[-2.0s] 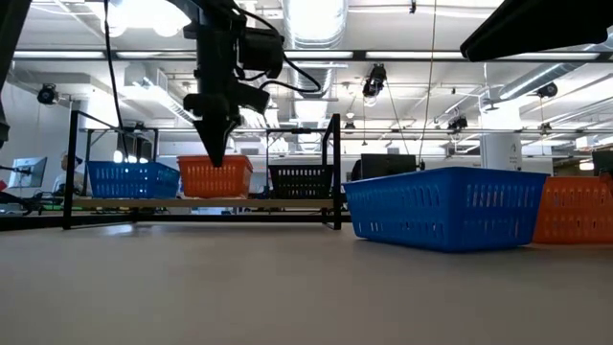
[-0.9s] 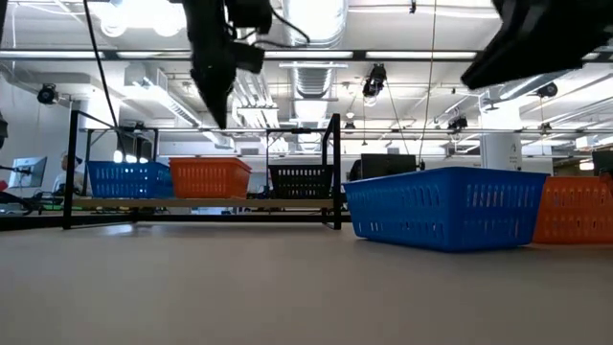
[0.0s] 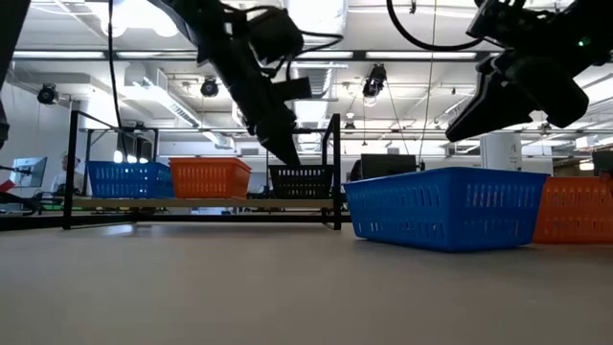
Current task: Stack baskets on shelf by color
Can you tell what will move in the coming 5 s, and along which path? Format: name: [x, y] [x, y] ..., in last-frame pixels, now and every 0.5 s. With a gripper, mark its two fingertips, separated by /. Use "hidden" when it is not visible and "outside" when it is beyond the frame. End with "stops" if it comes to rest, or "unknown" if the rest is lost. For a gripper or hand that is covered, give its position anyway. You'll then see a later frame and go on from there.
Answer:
black plastic basket: [301, 181] [301, 181] [295, 182] [292, 182] [290, 181] stops
blue plastic basket: [446, 208] [446, 208] [446, 208] [446, 208] [446, 208] [446, 208] [446, 208] [446, 208] [427, 205] [458, 209] [453, 209]
robot's left gripper: [293, 165]/[297, 170] [294, 174]/[295, 174] [288, 176]/[288, 176] [280, 176]/[280, 176] [279, 174]/[279, 175] [284, 137]/[285, 139] [378, 54]/[382, 44] [497, 135]/[520, 124] [458, 223]/[484, 223] [470, 199]/[476, 198] [458, 194]/[472, 194]
robot's right gripper: [446, 133]/[445, 132] [446, 134]/[446, 133] [446, 134]/[446, 133] [447, 135]/[446, 134] [447, 135]/[446, 134] [448, 135]/[447, 134] [468, 142]/[466, 141] [501, 73]/[498, 74] [513, 66]/[510, 67] [514, 70]/[511, 71] [514, 73]/[511, 73]

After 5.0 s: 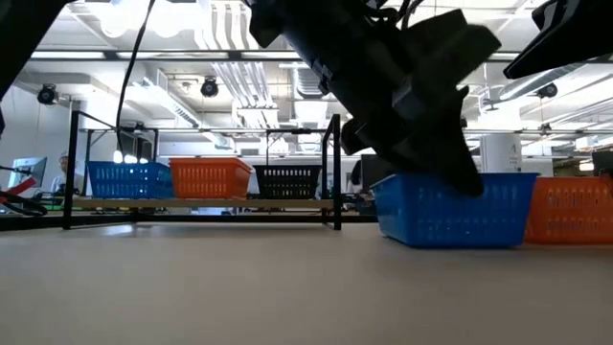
blue plastic basket: [453, 209] [433, 193] [229, 94] [153, 107] [138, 135] [143, 153] [141, 169] [140, 175] [136, 168] [133, 167] [132, 173]
robot's left gripper: [458, 194]/[472, 194] [445, 168]/[446, 168] [232, 65]/[232, 65] [144, 82]/[144, 82] [137, 130]/[137, 130] [140, 148]/[140, 148] [144, 143]/[142, 144] [157, 134]/[152, 138] [163, 161]/[160, 165] [168, 161]/[167, 162] [166, 150]/[169, 154]

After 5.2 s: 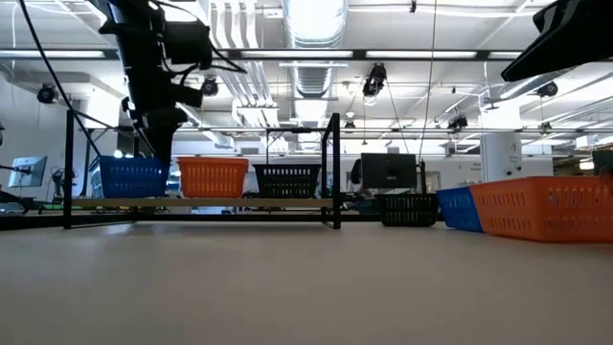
robot's left gripper: [160, 157]/[165, 162] [161, 175]/[161, 178] [151, 173]/[151, 173] [145, 174]/[145, 174] [144, 175]/[142, 175] [146, 174]/[140, 176] [150, 172]/[147, 172] [154, 174]/[150, 175] [156, 173]/[152, 174] [158, 141]/[149, 144] [283, 112]/[286, 111]

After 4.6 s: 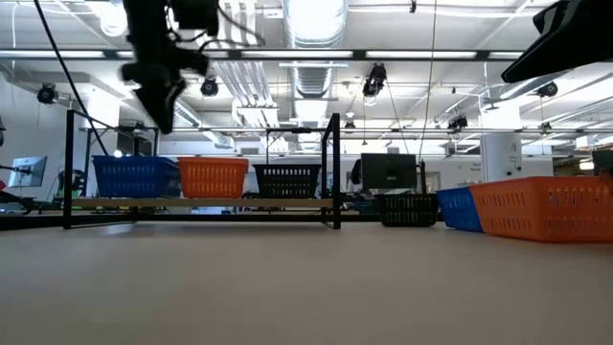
robot's left gripper: [169, 131]/[164, 134] [291, 130]/[294, 130] [280, 176]/[280, 177] [262, 178]/[263, 178] [262, 153]/[262, 153] [226, 153]/[226, 153] [213, 170]/[213, 170] [207, 139]/[207, 139] [167, 156]/[167, 156] [177, 168]/[177, 168] [181, 167]/[181, 167]

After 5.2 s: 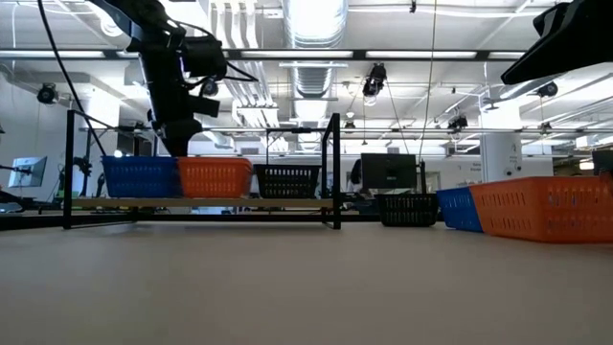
black plastic basket: [408, 210] [408, 210] [408, 210] [408, 210] [408, 211] [406, 210] [405, 205] [396, 144] [368, 80] [327, 131] [286, 181]
robot's left gripper: [182, 167]/[182, 167] [182, 140]/[182, 140] [241, 97]/[241, 97] [287, 118]/[287, 118] [287, 135]/[287, 135] [287, 135]/[287, 135] [287, 136]/[287, 136] [289, 123]/[289, 123] outside outside outside
robot's right gripper: [511, 79]/[508, 79] [511, 79]/[508, 80] [447, 124]/[447, 124] [405, 160]/[404, 159] [391, 198]/[391, 196] [387, 169]/[387, 169] [401, 192]/[400, 191] [399, 135]/[399, 135] outside [330, 123]/[329, 123] [271, 158]/[271, 157]

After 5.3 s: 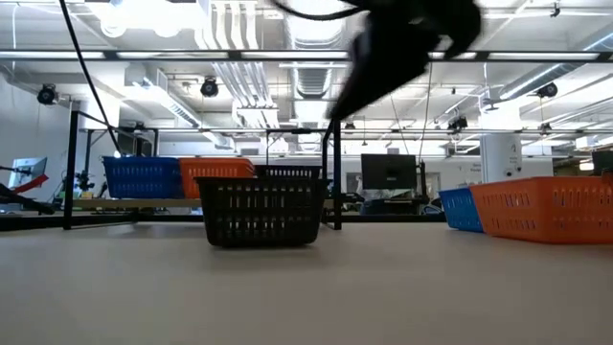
black plastic basket: [262, 211] [262, 211] [266, 208] [271, 205] [282, 105] [285, 135] [285, 146] [286, 161] [286, 177] stops
robot's left gripper: outside [289, 62]/[290, 59] [276, 184]/[282, 182] [305, 194]/[305, 195] [309, 68]/[309, 68] [304, 123]/[304, 123] [301, 147]/[301, 147] [300, 150]/[301, 151] [301, 157]/[304, 160] [289, 163]/[292, 169] [281, 165]/[282, 171]
robot's right gripper: [331, 115]/[328, 115] [441, 114]/[435, 119] [452, 120]/[445, 125] [450, 127]/[443, 132] stops

